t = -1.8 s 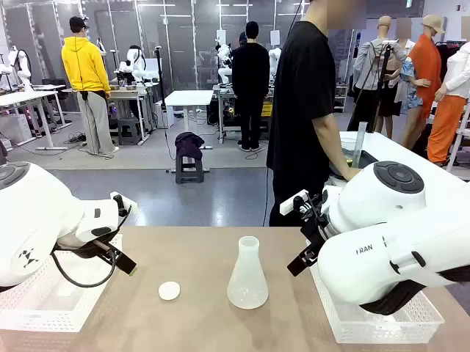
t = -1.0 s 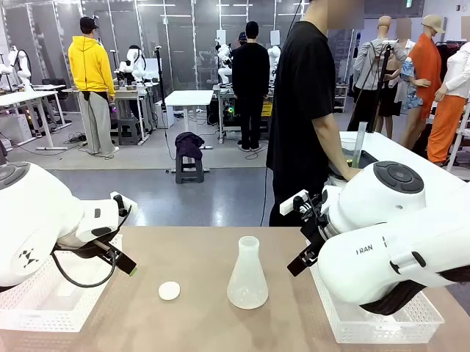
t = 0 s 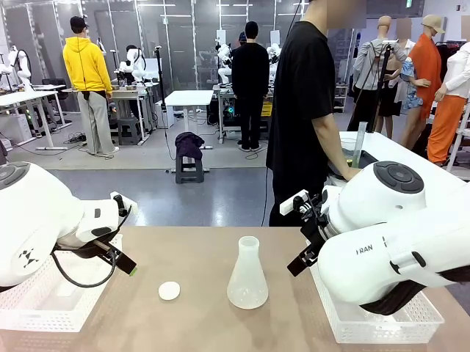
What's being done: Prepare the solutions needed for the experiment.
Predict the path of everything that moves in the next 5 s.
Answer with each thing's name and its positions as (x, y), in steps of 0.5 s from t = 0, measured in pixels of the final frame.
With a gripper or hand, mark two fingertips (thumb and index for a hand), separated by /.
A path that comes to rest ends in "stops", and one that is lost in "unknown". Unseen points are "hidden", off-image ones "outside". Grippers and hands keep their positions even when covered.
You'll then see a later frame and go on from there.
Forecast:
plastic graduated cylinder: (358, 148) (358, 148) hidden hidden hidden (353, 145) (340, 141) (320, 141) (281, 146) (232, 152) (211, 163)
clear measuring beaker with handle: (350, 152) (350, 152) (350, 152) (350, 152) (350, 151) (350, 149) (350, 146) (342, 145) (317, 149) (276, 156) (261, 173)
hand on the left: (363, 170)/(366, 177) (360, 166)/(365, 174) (360, 162)/(365, 169) (359, 157)/(364, 164) (358, 155)/(365, 162) (353, 153)/(359, 159) (341, 149)/(344, 156) (321, 148)/(323, 155) (282, 153)/(285, 159) (236, 159)/(235, 168) (218, 170)/(214, 179)
hand on the right: outside outside (339, 136)/(340, 140) (340, 136)/(341, 141) (341, 136)/(341, 140) (342, 134)/(341, 139) (344, 132)/(345, 137) (337, 132)/(341, 136) (311, 133)/(319, 136) (278, 139)/(287, 144) (268, 154)/(277, 161)
robot's left gripper: (131, 272)/(108, 256) (154, 256)/(131, 247) (150, 238)/(133, 241) (151, 232)/(137, 240) (149, 219)/(138, 232) (123, 201)/(125, 222) (107, 196)/(117, 215) (108, 196)/(116, 221) stops
robot's right gripper: (318, 252)/(293, 271) (308, 244)/(281, 256) (301, 232)/(279, 231) (300, 234)/(279, 229) (298, 225)/(279, 215) (300, 207)/(294, 183) (317, 207)/(317, 175) (320, 210)/(320, 178) (321, 210)/(320, 178) (346, 201)/(334, 188) (354, 202)/(351, 209)

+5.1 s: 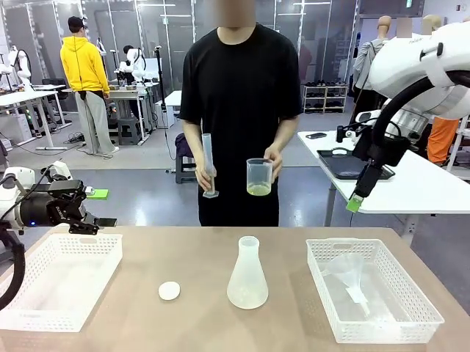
plastic graduated cylinder: (209, 166) (197, 174) (185, 183) (178, 190) (184, 191) (191, 191) (196, 191) (198, 191) stops
clear measuring beaker with handle: (259, 177) (256, 185) (252, 193) (250, 200) (249, 203) (249, 205) stops
hand on the left: (215, 172)/(211, 181) (204, 182)/(200, 192) (194, 191)/(189, 202) (186, 198)/(181, 210) (193, 199)/(188, 210) (199, 199)/(194, 210) (204, 200)/(199, 211) (207, 200)/(202, 211) stops
hand on the right: (267, 158)/(275, 165) (262, 164)/(272, 172) (258, 170)/(269, 178) (255, 176)/(266, 184) (256, 179)/(266, 187) (257, 182)/(267, 190) stops
robot's right gripper: (354, 202)/(351, 209) (358, 198)/(353, 203) (356, 209)/(360, 221) (349, 222)/(358, 237) (343, 237)/(354, 252) (343, 244)/(354, 257) (343, 251)/(355, 262) (346, 257)/(360, 267) (348, 263)/(359, 270) (351, 262)/(356, 264) (354, 263)/(354, 263)

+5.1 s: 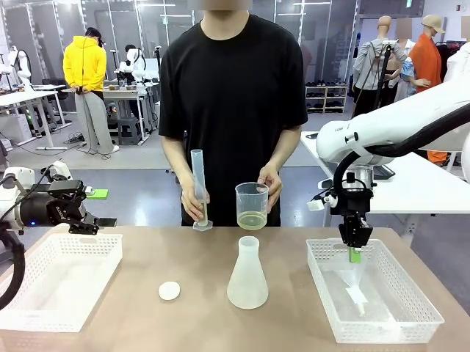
translucent plastic funnel: (351, 278) (351, 253) (351, 228) (352, 208) (352, 209) (350, 207) (305, 188) (281, 185) (262, 185) (245, 187) (239, 192)
robot's right gripper: (355, 262)/(355, 262) (355, 258)/(356, 258) (355, 217)/(355, 218) (355, 193)/(356, 194) (356, 196)/(356, 197) (354, 195)/(354, 196) (312, 176)/(312, 178) (276, 168)/(277, 169) (263, 178)/(264, 180) (257, 184)/(258, 186) (251, 190)/(251, 192)

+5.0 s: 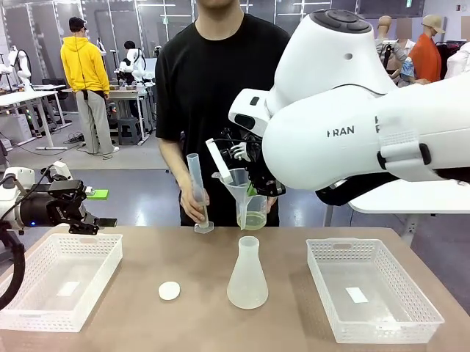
translucent plastic funnel: (239, 192) (244, 196) (245, 203) (245, 211) (245, 218) (244, 225) (244, 231) (245, 235) stops
robot's right gripper: (251, 190)/(251, 192) (257, 195)/(258, 196) (259, 199)/(260, 200) (258, 207)/(258, 208) (256, 215)/(257, 217) (255, 223)/(255, 224) (254, 228)/(254, 230) (253, 230)/(257, 239) (251, 223)/(261, 246) stops

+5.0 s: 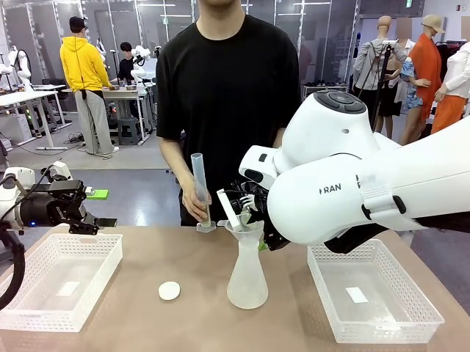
clear measuring beaker with handle: (255, 205) (256, 205) (261, 200) (269, 191) (275, 186) (274, 190) stops
hand on the left: (211, 201)/(206, 210) (210, 200)/(205, 210) (206, 197)/(200, 206) (201, 189)/(196, 200) (200, 186)/(196, 191) (201, 188)/(197, 195) (201, 188)/(197, 196) (201, 187)/(198, 195) (201, 185)/(198, 194) (202, 183)/(199, 193) (203, 181)/(199, 191)
hand on the right: (263, 181)/(273, 191) (264, 180)/(274, 189) (266, 176)/(277, 184) (270, 168)/(282, 173) (274, 162)/(283, 165) (272, 167)/(282, 168) (267, 169)/(278, 171) (263, 171)/(274, 171) (260, 173)/(272, 171) stops
robot's right gripper: (251, 222)/(261, 247) (248, 223)/(259, 247) (250, 209)/(261, 241) (275, 194)/(272, 224) (306, 223)/(295, 237) (321, 236)/(309, 231) (329, 240)/(320, 222) (330, 249)/(326, 231) (331, 249)/(329, 232) (330, 250)/(328, 232) (322, 243)/(325, 221)

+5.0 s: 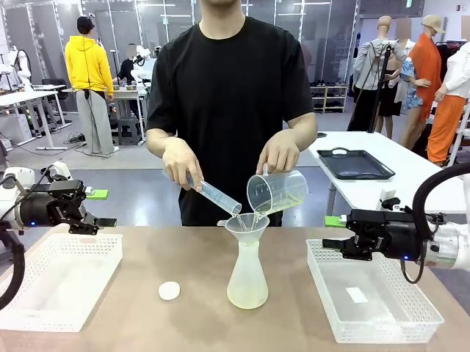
plastic graduated cylinder: (201, 188) (204, 187) (205, 186) (206, 187) (206, 189) (194, 187) (189, 184) (200, 182) (215, 180) (243, 175) (293, 186)
clear measuring beaker with handle: (277, 191) (275, 192) (273, 191) (273, 190) (274, 188) (271, 204) (267, 201) (283, 198) (304, 195) (339, 198) (362, 216)
hand on the left: (203, 181)/(199, 191) (204, 179)/(201, 189) (205, 178)/(202, 188) (205, 179)/(201, 189) (204, 181)/(197, 191) (198, 189)/(198, 202) (196, 189)/(195, 202) (206, 185)/(205, 197) (218, 181)/(220, 192) (244, 174)/(250, 186) (295, 181)/(300, 196)
hand on the right: (258, 175)/(270, 171) (254, 177)/(263, 174) (250, 177)/(258, 175) (253, 174)/(263, 172) (261, 167)/(273, 167) (275, 180)/(283, 185) (273, 177)/(282, 183) (283, 175)/(294, 179) (298, 174)/(309, 176) (323, 177)/(336, 178) (345, 192)/(358, 194)
robot's right gripper: (322, 243)/(325, 221) (324, 244)/(328, 219) (328, 246)/(331, 220) (328, 246)/(331, 220) (328, 246)/(331, 220) (328, 246)/(331, 220) (329, 245)/(329, 220) (333, 226)/(319, 204) (346, 224)/(318, 208) (349, 223)/(319, 209) (347, 219)/(317, 208)

